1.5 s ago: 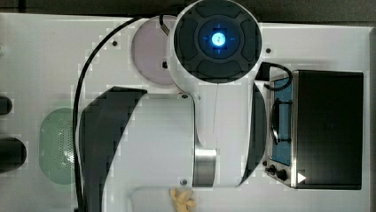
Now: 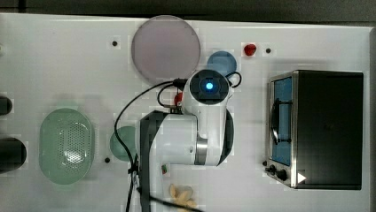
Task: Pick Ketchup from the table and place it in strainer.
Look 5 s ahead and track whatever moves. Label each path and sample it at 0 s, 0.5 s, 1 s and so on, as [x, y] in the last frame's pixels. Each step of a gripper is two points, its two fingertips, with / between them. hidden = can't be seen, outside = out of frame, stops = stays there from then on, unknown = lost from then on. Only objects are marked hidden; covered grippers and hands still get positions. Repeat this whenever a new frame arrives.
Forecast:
red ketchup bottle: [184, 118] [184, 118] [184, 118] [185, 118] [180, 112] [155, 104] [125, 110] [100, 123] [75, 136] [72, 143] [71, 145]
gripper: [209, 119]/[180, 117] [207, 109]/[180, 111] [201, 111]/[176, 113] [195, 121]/[179, 123] [197, 123]/[178, 126] [171, 102]/[146, 105] [111, 122]/[87, 123] [58, 144]/[35, 143] [60, 144]/[39, 142] [73, 140]/[45, 135] [87, 133]/[55, 122]

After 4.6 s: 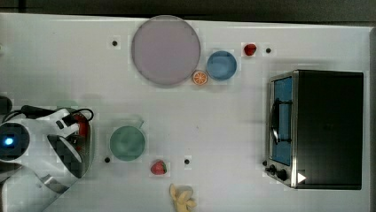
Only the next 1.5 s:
gripper: [74, 139]/[45, 133] [87, 130]/[55, 117] [135, 114]/[104, 88] [213, 113]/[186, 78]

